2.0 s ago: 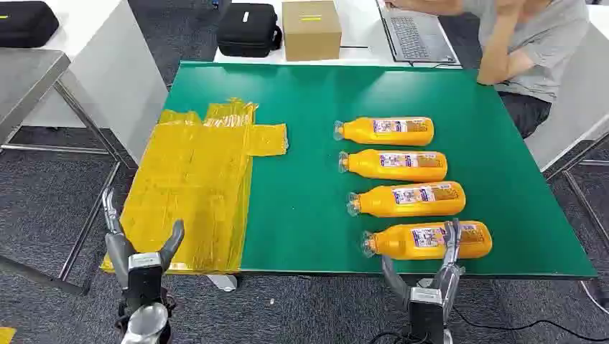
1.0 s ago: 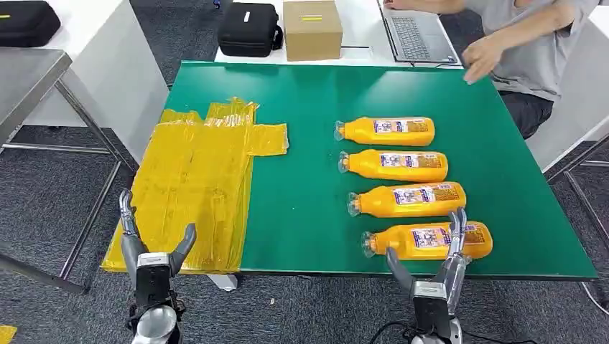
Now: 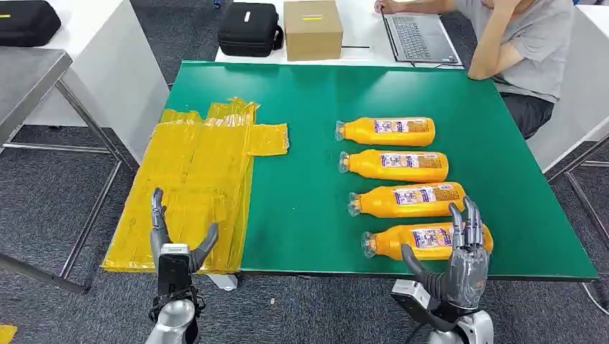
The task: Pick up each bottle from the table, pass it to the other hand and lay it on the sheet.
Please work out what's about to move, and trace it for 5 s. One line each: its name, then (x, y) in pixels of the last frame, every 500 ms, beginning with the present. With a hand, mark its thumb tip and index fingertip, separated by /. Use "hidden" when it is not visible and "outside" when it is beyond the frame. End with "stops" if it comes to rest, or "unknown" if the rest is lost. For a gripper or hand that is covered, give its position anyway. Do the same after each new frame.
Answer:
left robot hand: (215, 223)/(158, 189) (214, 220)/(157, 185) (220, 215)/(163, 177) (224, 215)/(169, 176) (228, 215)/(175, 175) (236, 214)/(186, 172) (247, 213)/(199, 170) (259, 213)/(215, 168) (266, 213)/(223, 167) (269, 213)/(226, 166) (273, 212)/(231, 163)
right robot hand: (404, 245)/(452, 203) (403, 253)/(445, 207) (411, 266)/(440, 217) (423, 270)/(454, 220) (436, 274)/(469, 224) (441, 268)/(473, 221) (445, 266)/(476, 220) (445, 272)/(469, 226) (437, 278)/(452, 231) (431, 277)/(444, 229) (429, 276)/(444, 227)

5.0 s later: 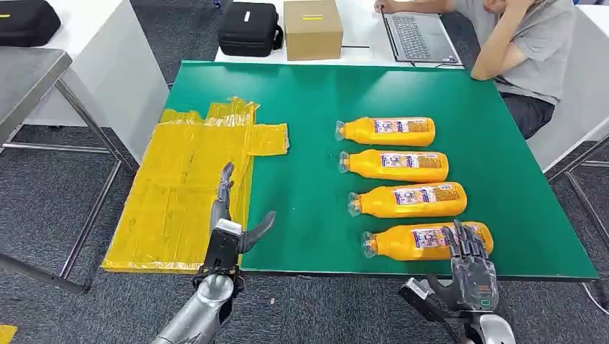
left robot hand: (273, 212)/(231, 163) (275, 211)/(234, 163) (276, 213)/(235, 164) (277, 214)/(236, 166) (279, 216)/(240, 167) (282, 220)/(245, 169) (283, 221)/(246, 170) (284, 224)/(248, 172) (285, 227)/(250, 174) (289, 228)/(253, 175) (293, 227)/(257, 174)
right robot hand: (429, 276)/(444, 227) (427, 268)/(448, 220) (418, 261)/(438, 215) (413, 262)/(429, 215) (412, 260)/(427, 212) (416, 259)/(426, 210) (421, 259)/(429, 210) (427, 260)/(436, 212) (434, 261)/(442, 213) (438, 263)/(448, 214) (443, 259)/(452, 215)

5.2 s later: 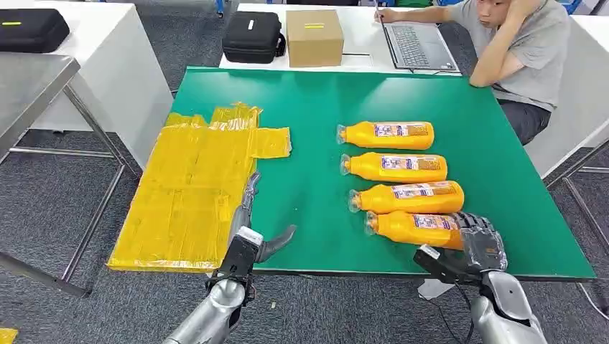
orange juice bottle: (431, 230) (433, 229) (436, 228) (435, 226) (406, 219) (391, 199) (379, 187) (360, 186) (342, 188) (342, 194) (349, 194)
left robot hand: (294, 226)/(258, 173) (295, 223)/(257, 170) (295, 220)/(257, 167) (296, 217)/(256, 164) (301, 218)/(264, 167) (313, 223)/(279, 171) (320, 225)/(286, 172) (322, 224)/(288, 172) (321, 218)/(285, 165) (326, 217)/(290, 160) (332, 220)/(300, 161)
right robot hand: (445, 256)/(453, 215) (447, 255)/(455, 216) (449, 255)/(458, 218) (446, 254)/(457, 219) (417, 246)/(434, 208) (394, 227)/(420, 188) (377, 216)/(407, 177) (359, 214)/(387, 173) (344, 215)/(369, 175) (346, 221)/(370, 181) (352, 222)/(378, 183)

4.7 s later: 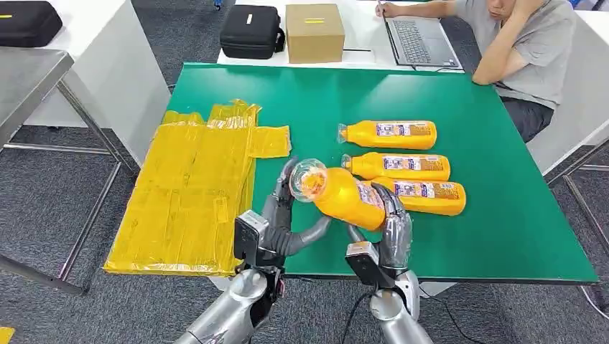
orange juice bottle: (344, 196) (352, 193) (355, 189) (349, 184) (332, 184) (322, 187) (322, 191) (323, 196) (326, 196) (331, 195) (325, 192)
left robot hand: (329, 218)/(294, 159) (335, 224)/(304, 166) (342, 235)/(313, 181) (343, 243)/(324, 190) (321, 220)/(316, 188) (328, 217)/(307, 180) (335, 216)/(311, 169) (343, 216)/(315, 158) (350, 215)/(326, 166) (356, 213)/(324, 169) (350, 209)/(317, 169)
right robot hand: (349, 224)/(373, 183) (356, 221)/(382, 182) (362, 217)/(387, 178) (355, 212)/(382, 172) (335, 212)/(362, 173) (325, 221)/(347, 175) (323, 222)/(345, 177) (321, 224)/(343, 179) (320, 223)/(340, 172) (318, 225)/(342, 175) (314, 226)/(348, 178)

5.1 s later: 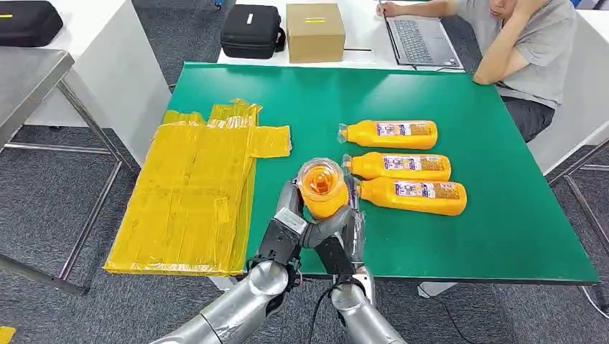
orange juice bottle: (324, 191) (311, 189) (274, 172) (241, 161) (229, 172) (229, 196) (220, 204) (219, 209) (223, 212) stops
left robot hand: (349, 208)/(316, 169) (335, 204)/(301, 167) (300, 182)/(264, 149) (273, 170)/(247, 132) (267, 180)/(249, 142) (262, 205)/(254, 170) (255, 219)/(251, 183) (253, 225)/(250, 190) (265, 229)/(263, 186) (272, 228)/(270, 185) (283, 212)/(282, 168)
right robot hand: (313, 226)/(349, 179) (309, 226)/(350, 178) (307, 228)/(351, 182) (306, 233)/(349, 186) (309, 234)/(351, 188) (313, 232)/(356, 188) (314, 232)/(357, 188) (316, 233)/(359, 189) (316, 235)/(359, 191) (317, 237)/(360, 194) (320, 241)/(363, 198)

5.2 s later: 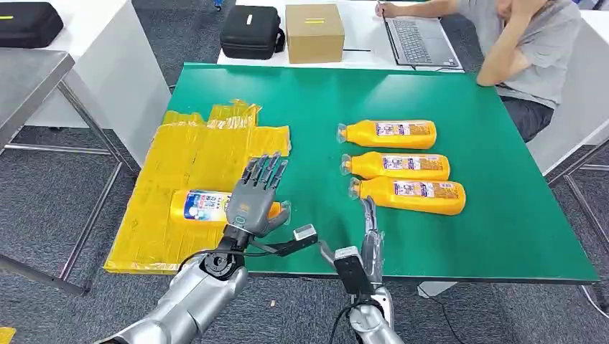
orange juice bottle: (227, 208) (227, 208) (227, 208) (227, 208) (227, 208) (227, 150) (227, 110) stops
orange juice bottle: (410, 195) (417, 214) (424, 233) (425, 242) stops
left robot hand: (287, 205)/(286, 161) (290, 208)/(273, 157) (292, 210)/(259, 153) (297, 213)/(256, 151) (299, 215)/(258, 151) (298, 217)/(256, 150) (295, 223)/(255, 154) (291, 223)/(250, 155) (298, 224)/(261, 153) (305, 224)/(269, 151) (306, 224)/(270, 150)
right robot hand: (322, 242)/(364, 200) (339, 236)/(386, 199) (356, 230)/(407, 198) (371, 231)/(425, 199) (375, 232)/(432, 201) (374, 235)/(430, 196) (391, 239)/(432, 196) (408, 255)/(435, 210) (439, 267)/(462, 218) (464, 276)/(485, 223) (474, 279)/(494, 226)
human hand on the left: (383, 11)/(376, 13) (409, 14)/(403, 15) (436, 17)/(431, 16) (463, 29)/(456, 27) (368, 127)/(361, 135) (278, 142)/(275, 153) (296, 112)/(284, 101) (387, 92)/(370, 89) (411, 85)/(395, 85) (422, 83)/(408, 82) (430, 83)/(419, 80)
human hand on the right: outside outside (467, 222)/(472, 240) (468, 216)/(489, 241) (474, 208)/(486, 228) (478, 206)/(476, 218) (478, 198)/(477, 207) (498, 108)/(497, 120) (539, 44)/(533, 56) (557, 26)/(547, 36) (556, 28)/(545, 37)

